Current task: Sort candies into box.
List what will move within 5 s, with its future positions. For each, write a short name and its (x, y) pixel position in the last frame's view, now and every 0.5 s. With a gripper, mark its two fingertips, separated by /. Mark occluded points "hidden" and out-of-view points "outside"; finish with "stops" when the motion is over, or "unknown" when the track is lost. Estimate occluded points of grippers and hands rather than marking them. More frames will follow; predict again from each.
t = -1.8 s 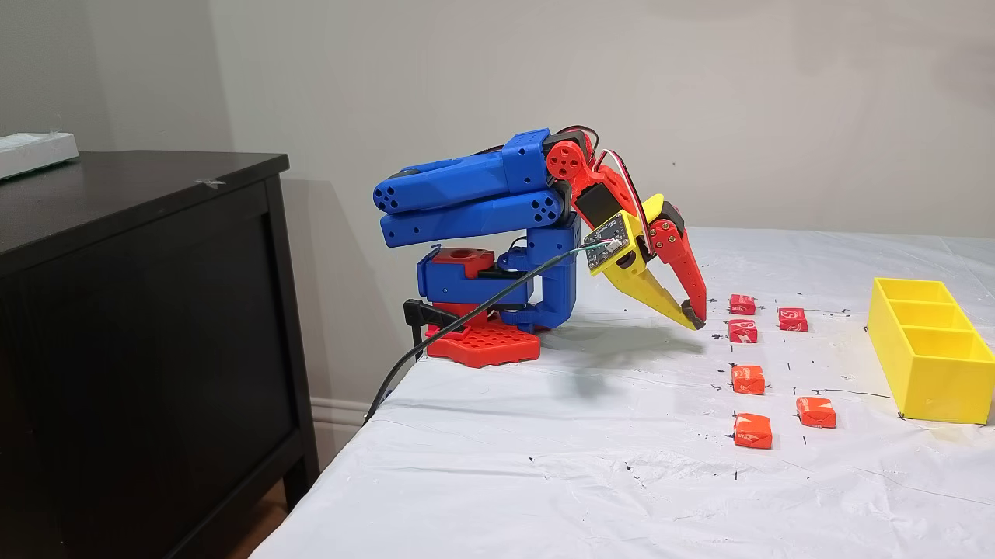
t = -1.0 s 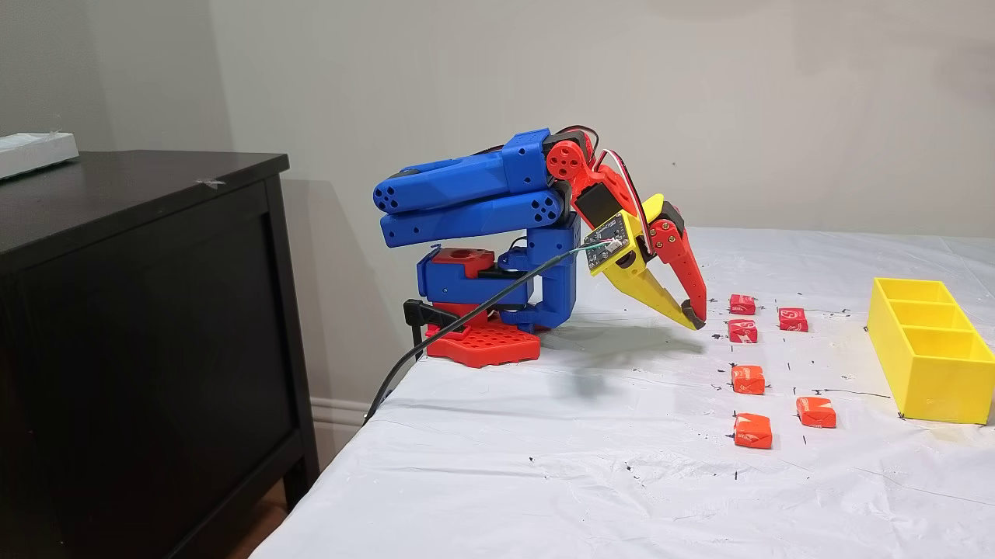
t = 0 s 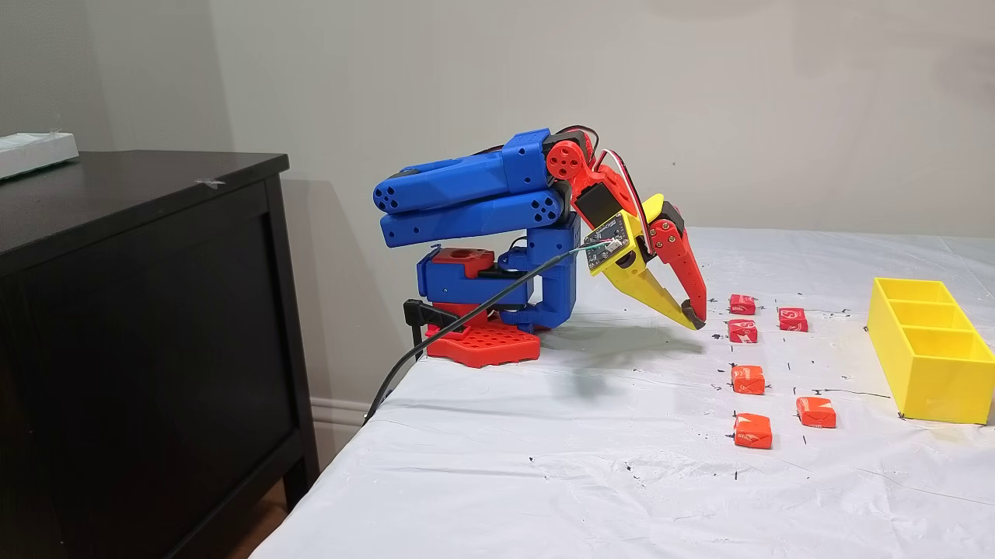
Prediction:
yellow and red gripper: (695, 329)/(703, 325) (695, 329)/(703, 325) (692, 330)/(700, 326) (698, 286)/(706, 281) (689, 264)/(698, 260) (689, 248)/(699, 246) (703, 260)/(733, 257) (711, 278)/(770, 270) (698, 292)/(765, 284) (704, 298)/(757, 290) (710, 303)/(749, 297)

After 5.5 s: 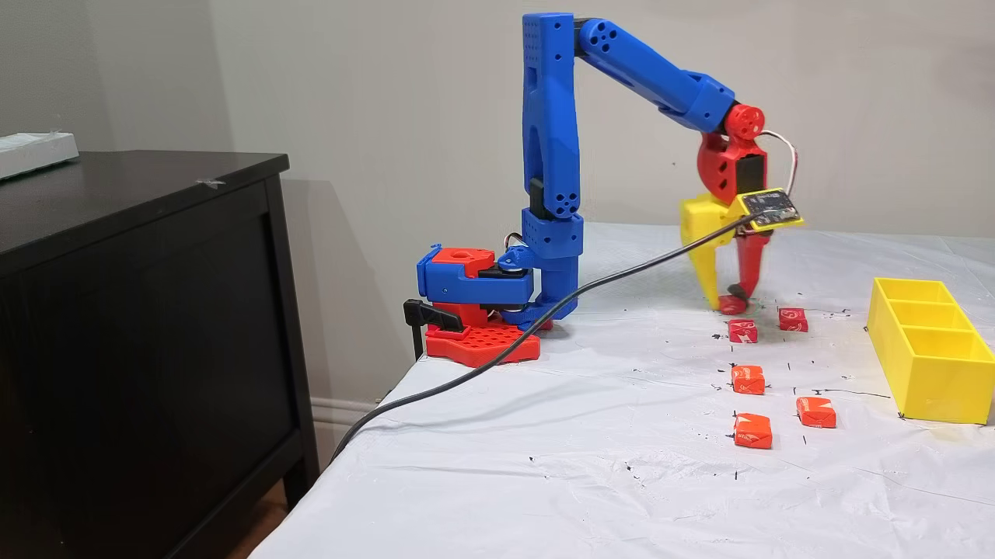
red wrapped candy: (732, 304) (788, 285) (843, 267) (888, 252) hidden hidden hidden hidden hidden hidden hidden
yellow and red gripper: (715, 309)/(742, 303) (773, 293)/(800, 282) (832, 277)/(858, 262) (879, 264)/(905, 246) (881, 266)/(909, 249) (884, 267)/(912, 252) (879, 272)/(909, 258) (841, 289)/(884, 277) (804, 305)/(859, 296) (775, 319)/(837, 311) (781, 321)/(826, 314)

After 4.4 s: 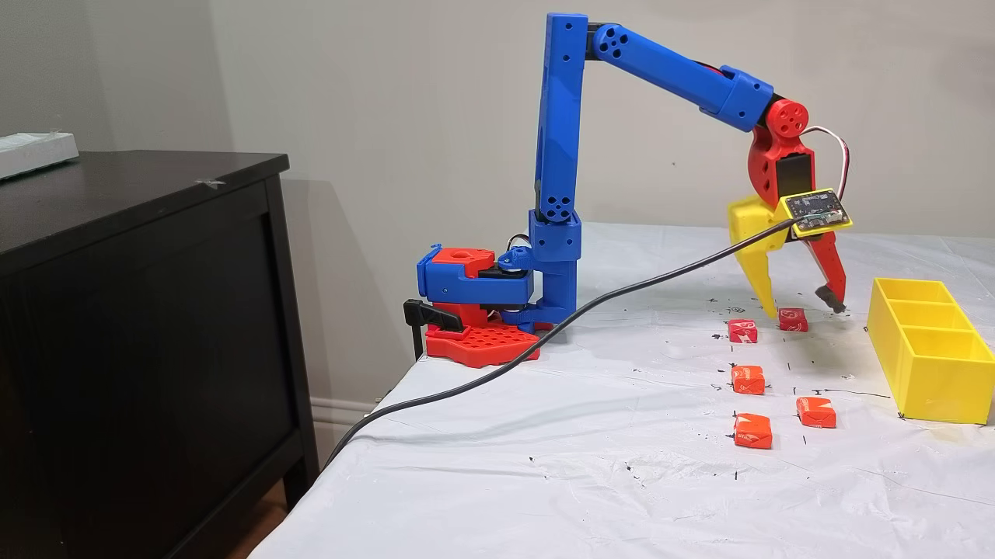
red wrapped candy: (793, 320) (798, 321) (804, 321) (848, 266) (907, 258) (921, 285) hidden hidden hidden hidden hidden
yellow and red gripper: (774, 318)/(840, 311) (780, 321)/(828, 314) (785, 323)/(816, 317) (833, 273)/(863, 260) (892, 264)/(924, 250) (907, 289)/(941, 278) (899, 302)/(951, 287) (886, 300)/(946, 285) (825, 281)/(855, 275) (773, 286)/(797, 284) (744, 311)/(788, 311)

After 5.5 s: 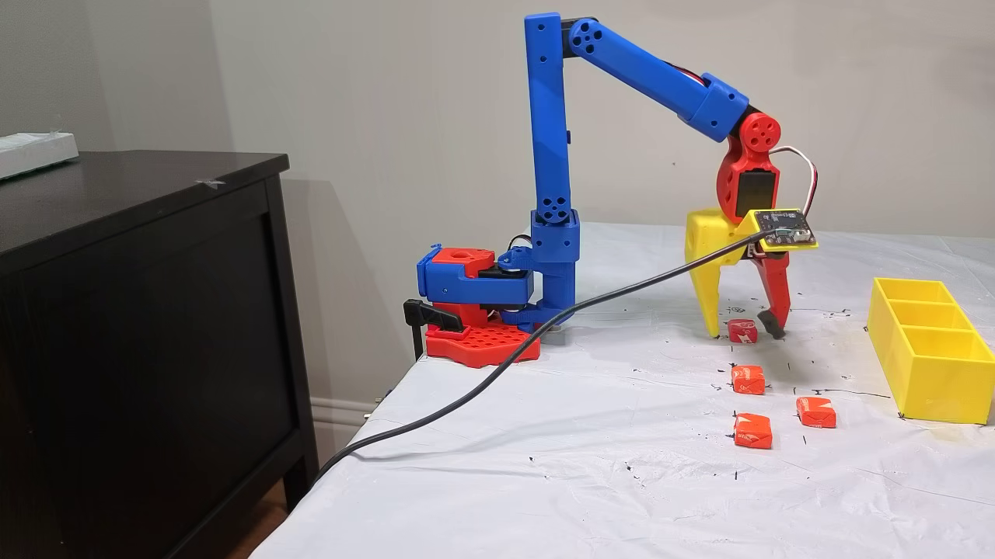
red wrapped candy: (743, 331) (745, 327) (767, 301) (892, 255) hidden hidden hidden hidden hidden hidden hidden
yellow and red gripper: (715, 337)/(779, 337) (726, 334)/(762, 333) (748, 309)/(783, 306) (875, 269)/(917, 253) (888, 290)/(946, 274) (902, 310)/(975, 295) (889, 325)/(960, 312) (837, 330)/(881, 322) (785, 334)/(802, 333) (754, 349)/(794, 347) (729, 365)/(802, 362)

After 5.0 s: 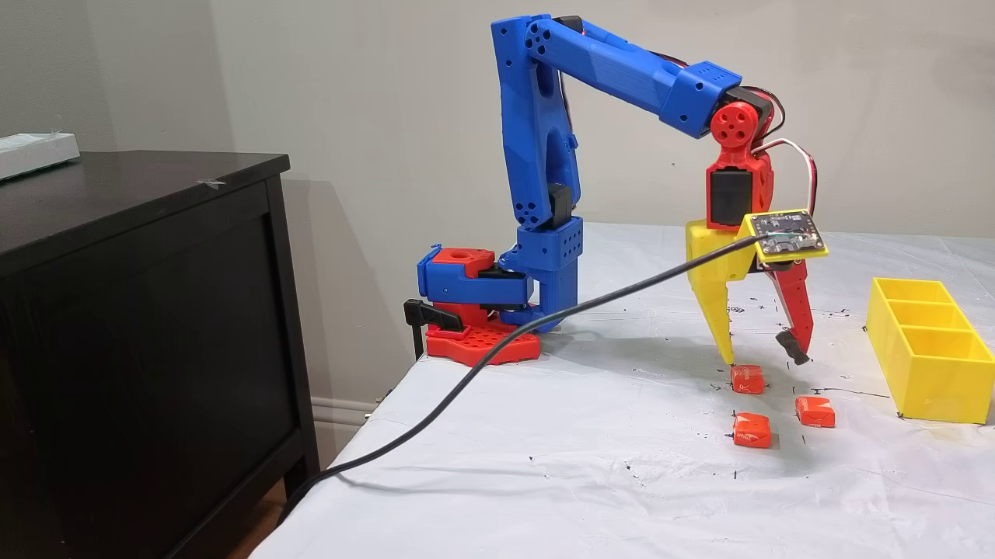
orange wrapped candy: (748, 379) (748, 379) (745, 379) (760, 361) (832, 295) (900, 238) (905, 258) (919, 264) hidden hidden hidden
yellow and red gripper: (729, 365)/(802, 362) (718, 374)/(791, 376) (723, 387)/(775, 388) (739, 372)/(780, 371) (816, 309)/(852, 299) (890, 254)/(923, 236) (892, 273)/(928, 255) (894, 280)/(943, 256) (877, 282)/(934, 256) (832, 281)/(863, 268) (801, 307)/(825, 303)

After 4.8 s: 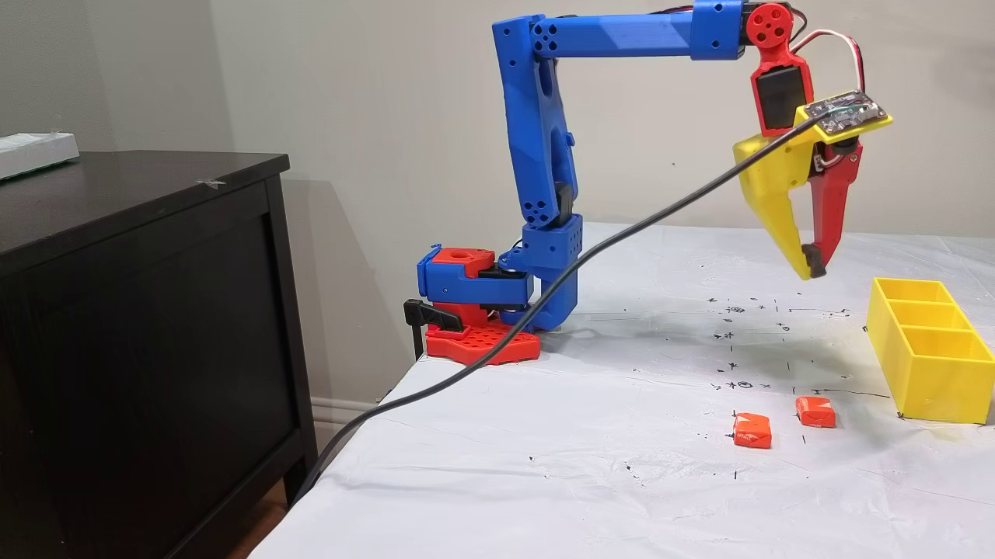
orange wrapped candy: (816, 411) (816, 411) (816, 411) (816, 411) (816, 411) (819, 411) (850, 367) (898, 293) (910, 283) (913, 289) (923, 317)
yellow and red gripper: (805, 279)/(821, 275) (794, 348)/(830, 346) (793, 373)/(855, 370) (787, 399)/(852, 402) (790, 411)/(856, 412) (795, 417)/(848, 416) (829, 375)/(871, 369) (880, 304)/(920, 291) (894, 295)/(932, 279) (898, 301)/(935, 285) (902, 306)/(948, 284)

